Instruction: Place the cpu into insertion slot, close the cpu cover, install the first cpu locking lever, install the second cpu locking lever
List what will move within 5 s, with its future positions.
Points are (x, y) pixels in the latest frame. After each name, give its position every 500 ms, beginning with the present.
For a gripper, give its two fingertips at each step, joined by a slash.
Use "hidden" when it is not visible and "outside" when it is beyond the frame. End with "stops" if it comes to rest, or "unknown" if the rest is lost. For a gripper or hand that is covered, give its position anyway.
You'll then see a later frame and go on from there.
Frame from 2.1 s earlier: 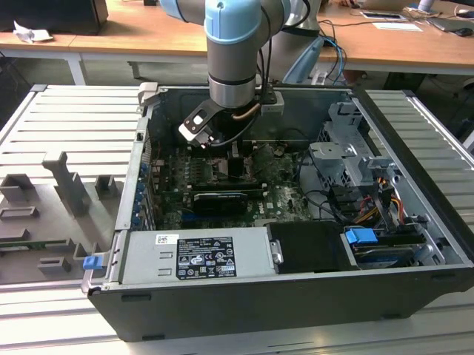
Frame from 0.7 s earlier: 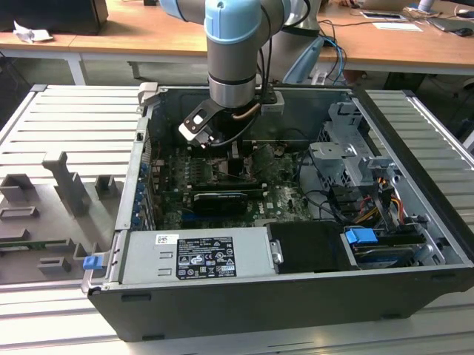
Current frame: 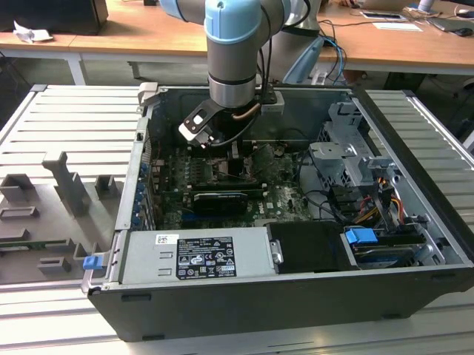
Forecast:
gripper: (234, 179)/(232, 164) (234, 181)/(232, 161) (234, 178)/(232, 159) (233, 174)/(232, 162) (233, 170)/(232, 166) (232, 168)/(232, 167) (232, 167)/(232, 167) (232, 167)/(232, 167) (233, 163)/(233, 163) (232, 161)/(232, 161) (232, 157)/(232, 157)

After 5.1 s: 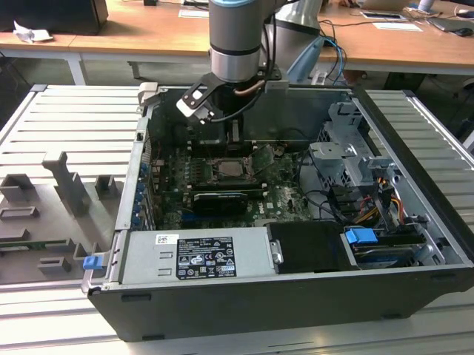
gripper: (232, 156)/(232, 156) (233, 149)/(233, 149) (237, 147)/(237, 147) (244, 147)/(244, 147) (254, 148)/(254, 148) (260, 148)/(259, 148) (265, 149)/(265, 149) (271, 149)/(270, 149) (275, 150)/(275, 149) (278, 150)/(278, 150) (282, 152)/(282, 151)

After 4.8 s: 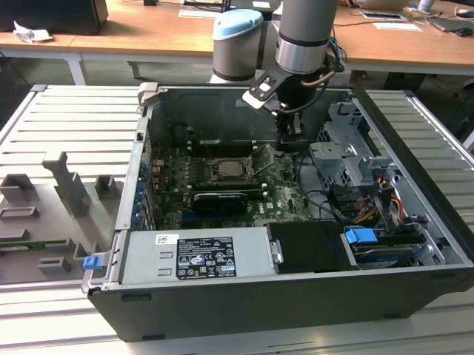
metal CPU socket cover: (261, 160) (260, 159) (259, 159) (259, 159) (257, 158) (254, 158) (251, 157) (246, 158) (237, 165) (231, 169) (231, 169)
gripper: (282, 150)/(281, 150) (282, 154)/(282, 154) (280, 154)/(280, 154) (276, 154)/(276, 154) (271, 154)/(271, 154) (265, 154)/(265, 154) (260, 154)/(260, 154) (255, 155)/(255, 154) (249, 155)/(248, 155) (244, 156)/(244, 156) (240, 157)/(240, 157)

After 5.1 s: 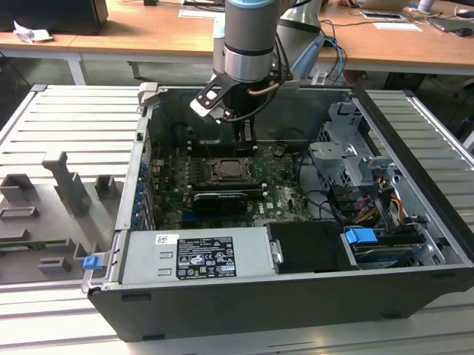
gripper: (239, 158)/(239, 157) (235, 158)/(235, 158) (233, 158)/(233, 158) (232, 158)/(232, 158) (232, 158)/(232, 158) (232, 158)/(232, 158) (232, 150)/(232, 150) (232, 145)/(232, 145) stops

